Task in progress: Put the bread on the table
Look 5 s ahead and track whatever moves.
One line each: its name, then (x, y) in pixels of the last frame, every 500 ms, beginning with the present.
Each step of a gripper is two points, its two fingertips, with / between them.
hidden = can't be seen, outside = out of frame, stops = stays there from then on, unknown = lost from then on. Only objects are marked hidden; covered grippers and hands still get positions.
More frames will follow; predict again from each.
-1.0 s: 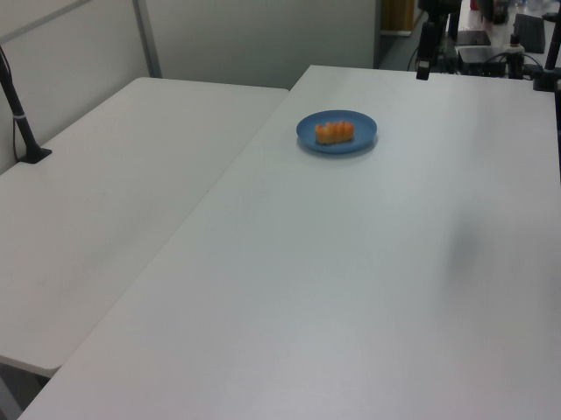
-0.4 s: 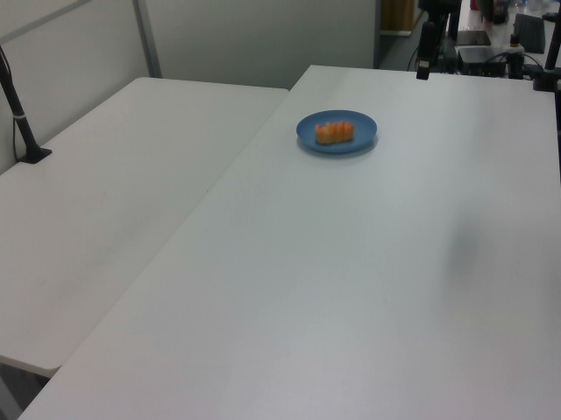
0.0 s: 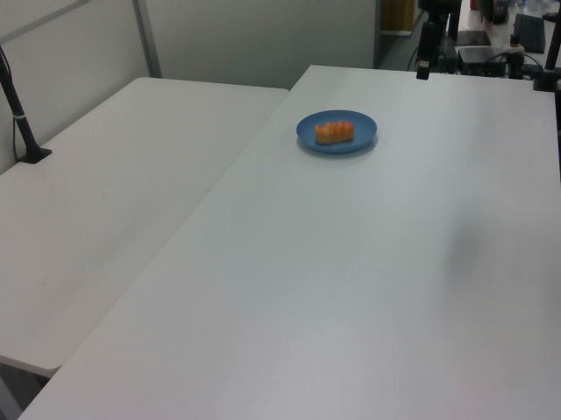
orange bread loaf: (334, 133) (334, 133) (334, 133) (334, 133) (334, 133) (334, 133) (334, 133) (334, 133) (334, 133) (337, 122) (354, 83)
gripper: (429, 66)/(421, 79) (425, 73)/(424, 88) (406, 75)/(410, 89) (362, 67)/(362, 82) (347, 76)/(342, 94) (339, 102)/(333, 120) (337, 115)/(333, 134) (337, 122)/(333, 138) (335, 130)/(334, 133) (334, 122)/(333, 125) (350, 79)/(349, 81)

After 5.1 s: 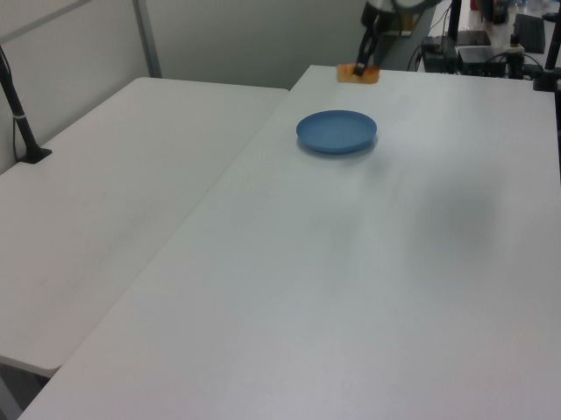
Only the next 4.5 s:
orange bread loaf: (358, 73) (405, 67) (441, 105) (447, 156) (439, 195) (440, 205) stops
gripper: (358, 73)/(357, 74) (405, 62)/(404, 63) (441, 103)/(440, 104) (446, 157)/(445, 159) (439, 194)/(438, 196) (441, 201)/(439, 207) (447, 193)/(443, 210) (439, 127)/(432, 150) (439, 64)/(428, 79) (428, 55)/(419, 66)

